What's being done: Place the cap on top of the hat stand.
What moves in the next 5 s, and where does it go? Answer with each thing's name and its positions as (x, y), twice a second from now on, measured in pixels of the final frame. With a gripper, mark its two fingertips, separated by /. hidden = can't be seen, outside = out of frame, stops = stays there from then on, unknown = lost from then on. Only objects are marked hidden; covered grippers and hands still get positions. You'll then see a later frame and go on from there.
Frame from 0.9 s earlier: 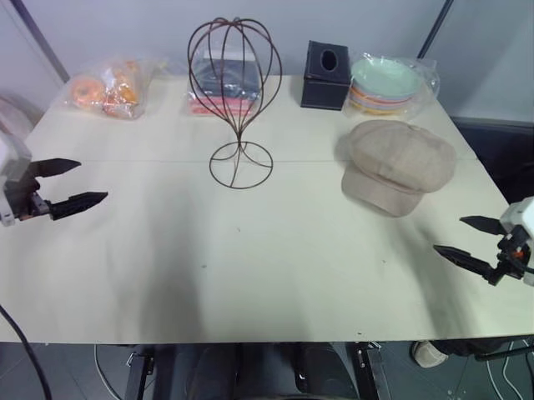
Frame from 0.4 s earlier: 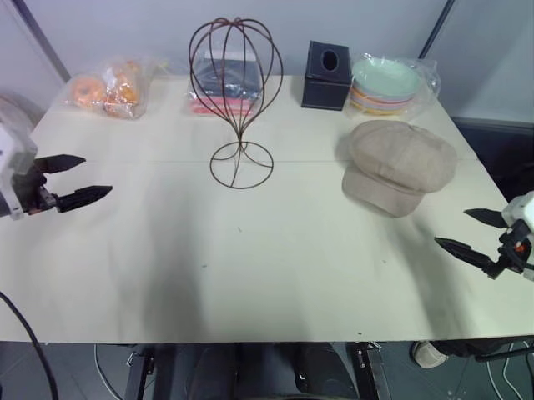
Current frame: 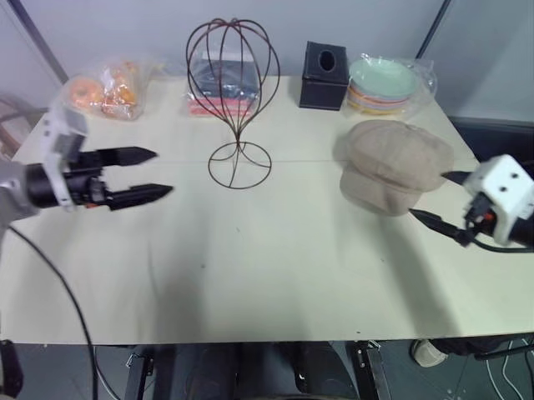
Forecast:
beige cap: (399, 166) (399, 166) (392, 162) (378, 112) (287, 49) (216, 56) (216, 80) (219, 81) (224, 82) (229, 80) (229, 76)
left gripper: (158, 154)/(174, 188) (243, 171)/(248, 211) (244, 160)/(252, 200) (212, 123)/(232, 161) (122, 88)/(155, 114) (84, 82)/(122, 104) (124, 102)/(159, 131) (184, 127)/(213, 173) (214, 123)/(231, 173) (254, 129)/(258, 171) (241, 126)/(240, 148)
right gripper: (441, 174)/(409, 210) (380, 176)/(367, 200) (383, 173)/(380, 182) (374, 127)/(371, 135) (308, 60)/(308, 68) (247, 80)/(252, 88) (245, 113)/(246, 141) (305, 127)/(293, 173) (360, 137)/(342, 179) (358, 125)/(343, 166) (357, 126)/(342, 168)

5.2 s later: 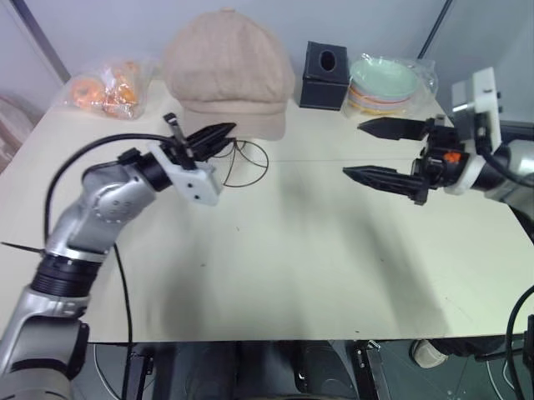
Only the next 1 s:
left gripper: (236, 124)/(233, 138) (208, 121)/(204, 135) (195, 125)/(205, 162)

